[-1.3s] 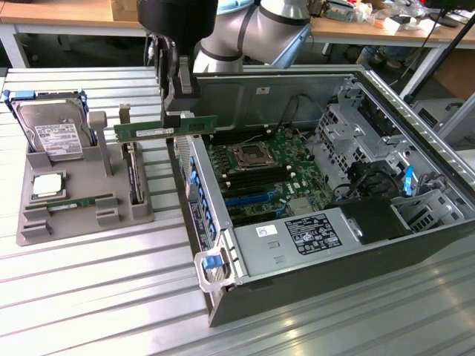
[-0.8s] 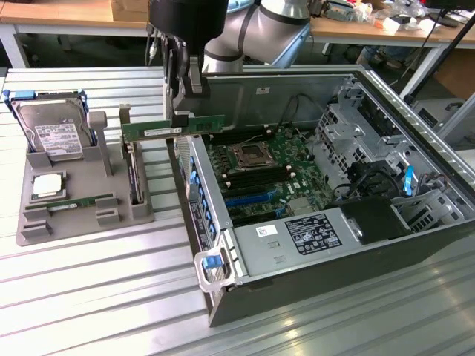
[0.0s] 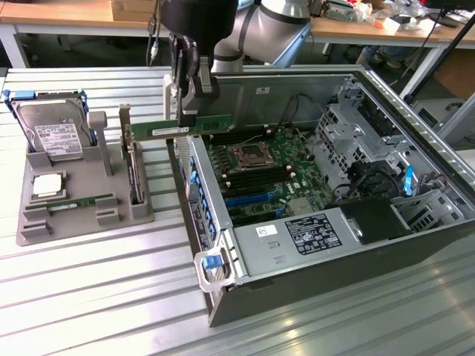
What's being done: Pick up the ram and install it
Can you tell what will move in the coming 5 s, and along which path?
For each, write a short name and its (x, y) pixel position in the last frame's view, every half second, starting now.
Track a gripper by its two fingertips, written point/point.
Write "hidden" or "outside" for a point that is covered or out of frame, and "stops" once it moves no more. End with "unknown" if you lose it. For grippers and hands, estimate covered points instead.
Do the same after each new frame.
green RAM stick: (182, 128) (186, 127) (190, 127) (195, 127) (199, 127) (203, 126) (208, 126) (210, 126) (213, 126) (216, 126) (219, 125)
gripper: (185, 122)/(186, 123) (189, 122)/(190, 123) (194, 122)/(194, 123) (199, 121)/(199, 122) (203, 121)/(203, 122) (206, 121)/(207, 122) (210, 121)/(211, 122) (213, 120)/(214, 121) (216, 120)/(217, 121) (219, 120)/(219, 121) (221, 120)/(222, 121)

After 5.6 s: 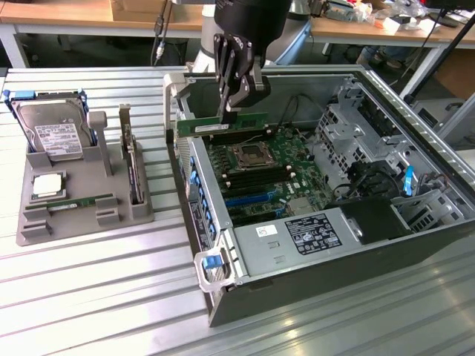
green RAM stick: (223, 125) (225, 125) (230, 124) (233, 124) (235, 124) (237, 124) (240, 124) (243, 123) (246, 123) (249, 123) (252, 123)
gripper: (225, 120)/(226, 121) (228, 119)/(229, 120) (232, 119)/(232, 120) (235, 119)/(235, 120) (237, 119)/(238, 120) (239, 119)/(240, 120) (242, 119)/(242, 119) (245, 118)/(246, 119) (249, 118)/(250, 119) (252, 118)/(253, 119) (255, 118)/(256, 118)

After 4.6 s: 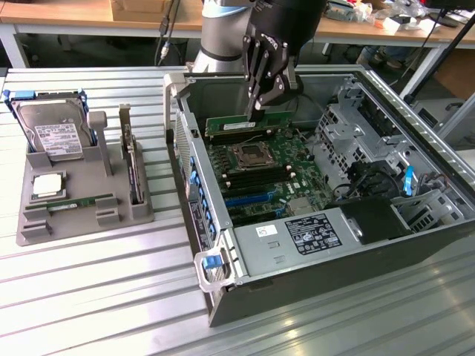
green RAM stick: (249, 123) (252, 123) (255, 123) (258, 123) (261, 123) (265, 122) (268, 122) (270, 122) (275, 122) (280, 121) (284, 121)
gripper: (253, 118)/(254, 119) (256, 117)/(256, 118) (258, 117)/(259, 118) (261, 117)/(262, 118) (264, 117)/(265, 118) (267, 117)/(268, 118) (271, 116)/(272, 117) (273, 116)/(274, 117) (278, 116)/(278, 117) (282, 116)/(282, 117) (287, 115)/(287, 116)

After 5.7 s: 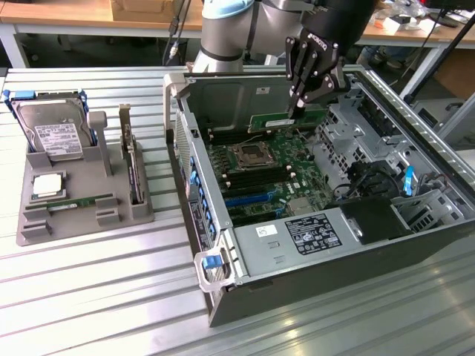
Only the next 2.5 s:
green RAM stick: (289, 121) (293, 120) (297, 120) (300, 120) (303, 120) (306, 119)
gripper: (293, 115)/(293, 116) (297, 115)/(298, 116) (300, 114)/(301, 115) (304, 114)/(304, 115) (307, 114)/(308, 115) (310, 114)/(310, 115)

